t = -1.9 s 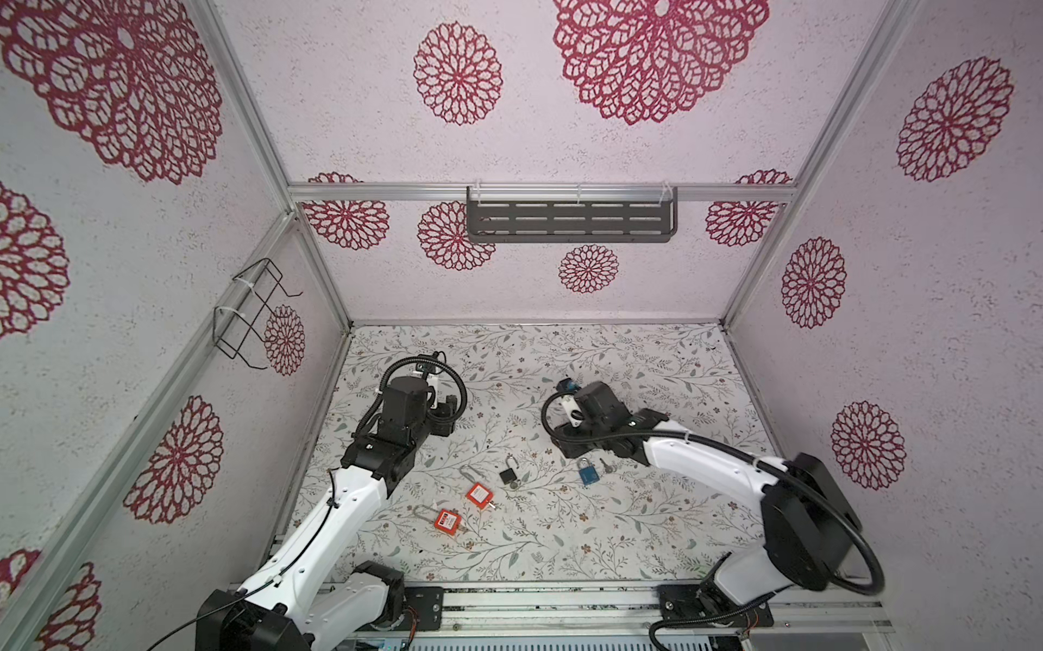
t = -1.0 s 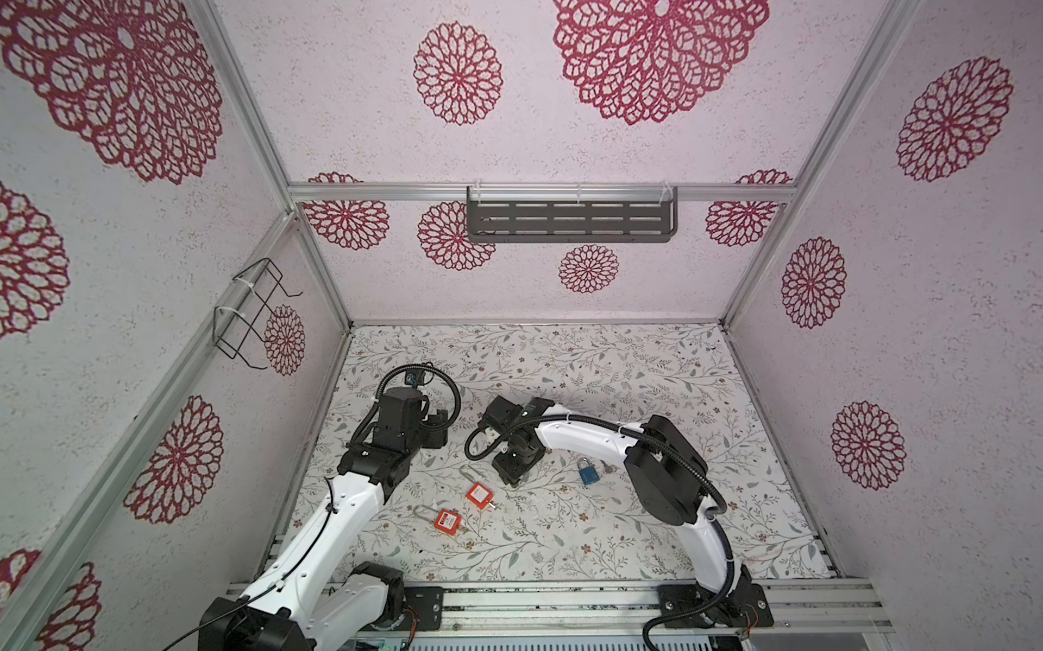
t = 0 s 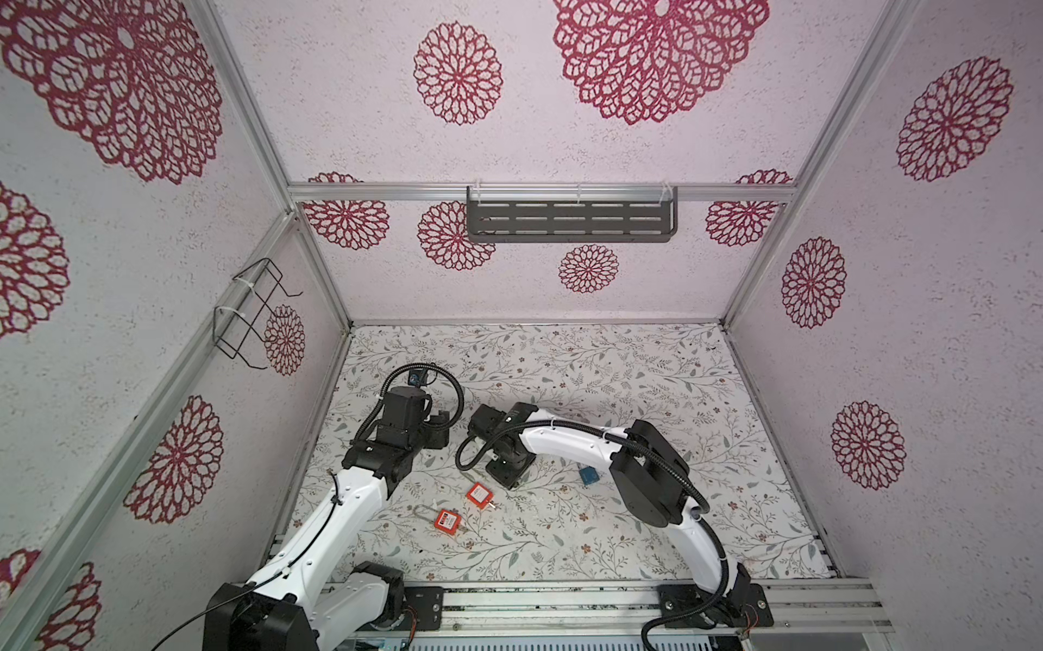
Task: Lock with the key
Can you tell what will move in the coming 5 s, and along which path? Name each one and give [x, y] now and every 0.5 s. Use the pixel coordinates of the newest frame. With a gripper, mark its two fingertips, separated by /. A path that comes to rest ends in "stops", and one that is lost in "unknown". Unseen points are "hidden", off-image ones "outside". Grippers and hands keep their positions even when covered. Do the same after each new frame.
robot's left gripper: [415, 416]/[444, 417] [416, 417]/[445, 418] [417, 418]/[445, 419] [418, 418]/[446, 420] [420, 418]/[447, 420] [423, 418]/[450, 421] [458, 418]/[479, 435] [499, 416]/[506, 439] [518, 426]/[520, 445] [526, 422]/[526, 441] [530, 429]/[530, 440]
robot's right gripper: [504, 482]/[516, 467] [507, 482]/[520, 466] [512, 482]/[524, 466] [511, 483]/[520, 467] [508, 481]/[516, 467] [509, 481]/[515, 470] [529, 433]/[534, 422] [546, 441]/[546, 427] [549, 447]/[548, 433] stops

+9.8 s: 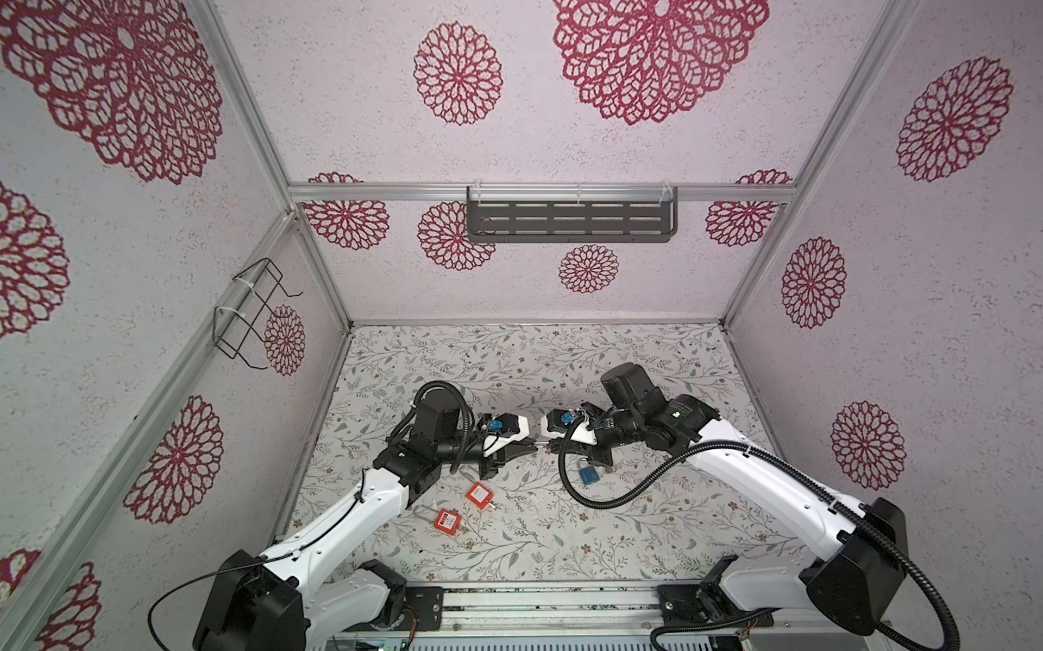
robot's right gripper: [554, 449]/[554, 443] [553, 450]/[553, 443] [553, 450]/[553, 443] [553, 450]/[553, 444] [555, 449]/[555, 443] [556, 448]/[556, 442] [555, 449]/[555, 440] [568, 467]/[569, 443] [568, 457]/[568, 447] [571, 459]/[571, 452] [571, 458]/[571, 457]

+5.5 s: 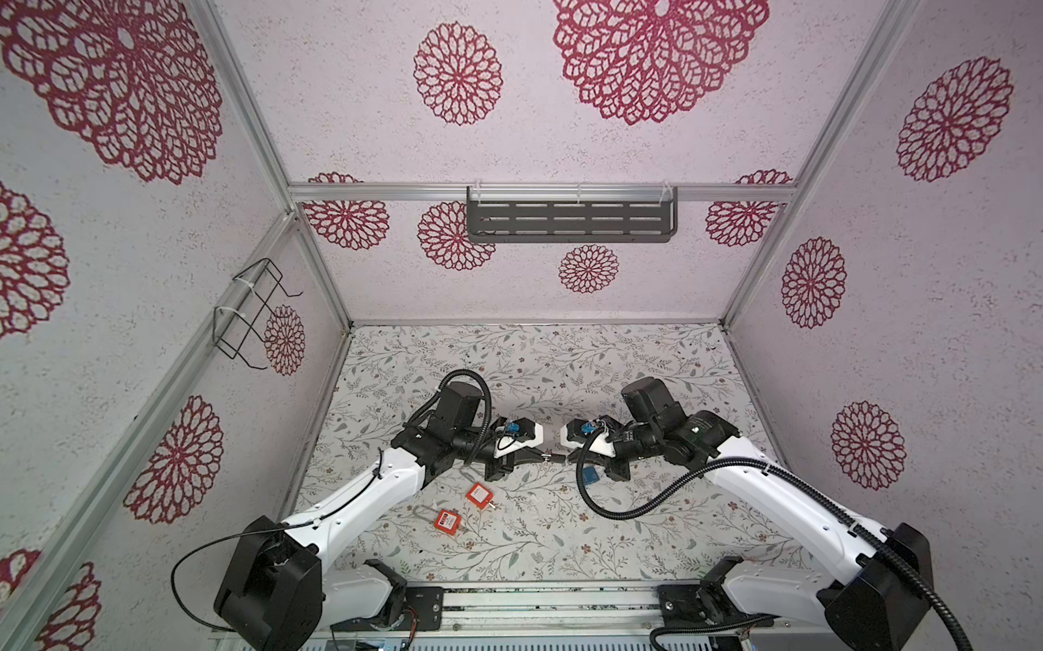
small black padlock: [556, 457] [551, 456] [547, 454] [543, 452] [544, 472] [545, 485] stops
robot's left gripper: [543, 456]/[543, 459] [542, 455]/[542, 457] [538, 454]/[538, 457] [533, 449]/[533, 452] [539, 469]/[538, 472] [540, 481]/[540, 482] [543, 481]/[542, 483] [545, 479]/[545, 481] [548, 474]/[548, 477] [552, 470]/[551, 477] [551, 431]/[552, 464]
robot's right gripper: [571, 459]/[571, 458] [573, 457]/[573, 457] [583, 459]/[583, 458] [603, 456]/[603, 456] [611, 455]/[611, 455] [614, 458]/[614, 458] [610, 459]/[610, 459] [609, 455]/[610, 455] [609, 456]/[610, 456] [610, 462]/[611, 461] [607, 471]/[608, 470]

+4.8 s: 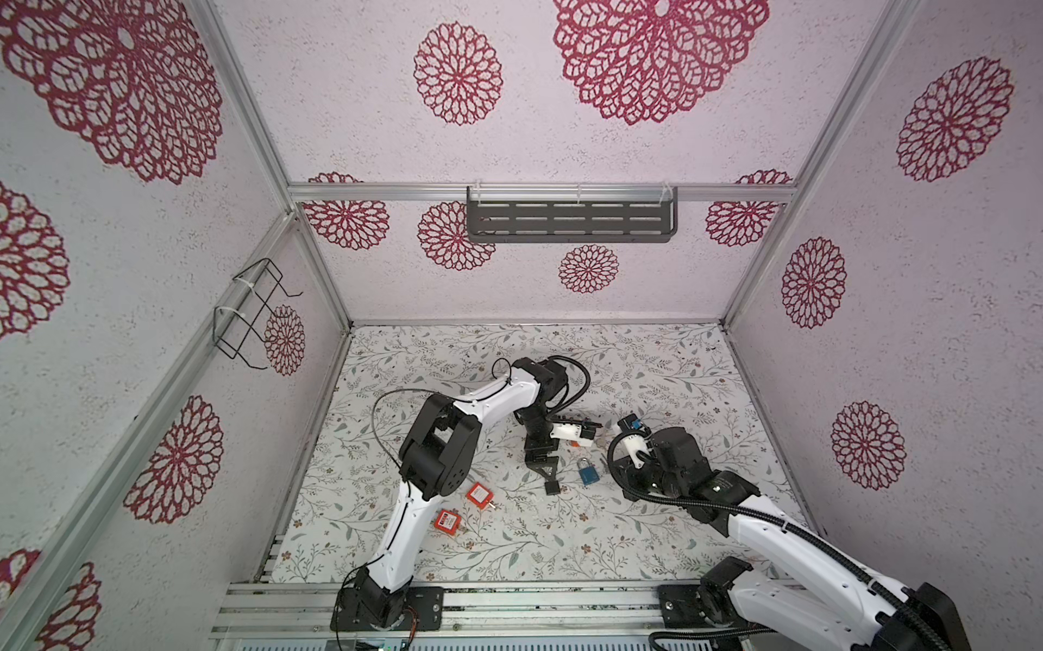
red padlock: [477, 492] [477, 492] [477, 492] [477, 492] [477, 492] [477, 492] hidden hidden hidden [486, 483] [530, 441]
robot's left gripper: [555, 450]/[551, 478] [527, 402]/[542, 439] [456, 387]/[497, 403] [435, 396]/[479, 404] [406, 402]/[451, 399] [380, 415]/[422, 400] [380, 423]/[421, 407] [381, 426]/[422, 410] [384, 427]/[426, 411] [396, 423]/[432, 411] [465, 404]/[477, 414]
robot's right gripper: [611, 466]/[612, 466] [594, 486]/[595, 485] [574, 480]/[574, 480] [568, 484]/[573, 481] [543, 472]/[555, 463] [490, 505]/[498, 486] [481, 507]/[492, 480] [480, 501]/[491, 479] [481, 502]/[490, 483] [484, 500]/[490, 485] [538, 456]/[541, 438]

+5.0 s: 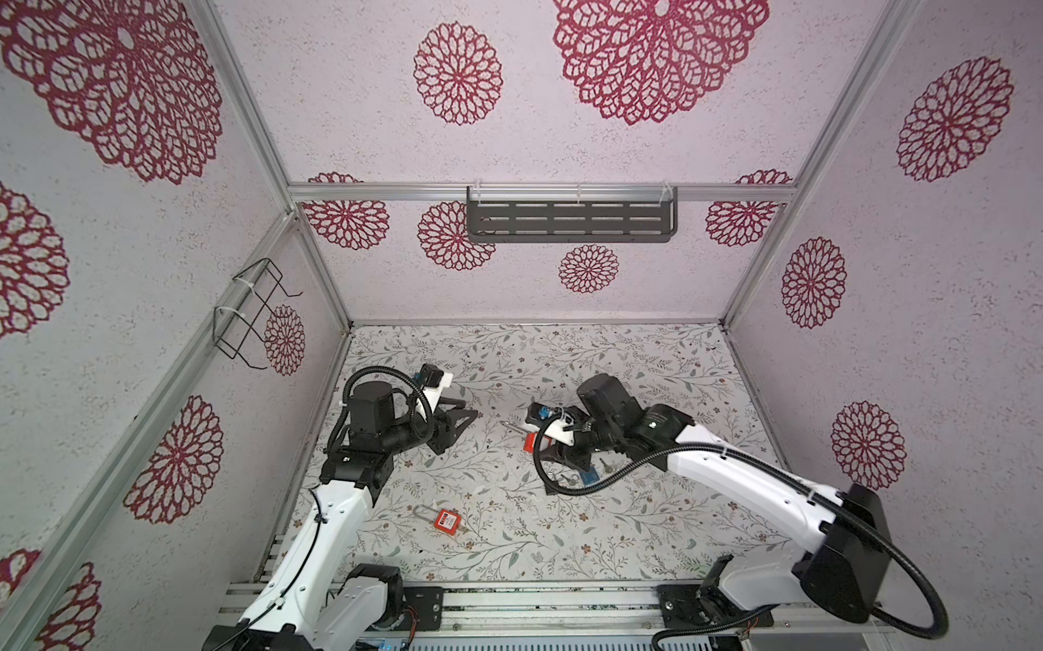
red padlock: [530, 441] [536, 450] [536, 452] [536, 453] [536, 454] [538, 451] [542, 454] [548, 459] [548, 462] [551, 461] [556, 456]
robot's left gripper: [465, 404]/[477, 414] [500, 421]/[504, 441] [510, 441]/[511, 451] [510, 443]/[511, 451] [512, 445]/[513, 450] [514, 445]/[515, 447] [518, 449]/[519, 451] [526, 456]/[526, 458] [529, 460]/[529, 462] [533, 459]/[533, 461] [539, 455]/[539, 457]
robot's right gripper: [538, 456]/[541, 438] [549, 462]/[549, 443] [547, 462]/[547, 443] [547, 465]/[547, 446] [548, 466]/[547, 447] [550, 471]/[551, 432] [556, 466]/[557, 438] [553, 470]/[553, 456] stops

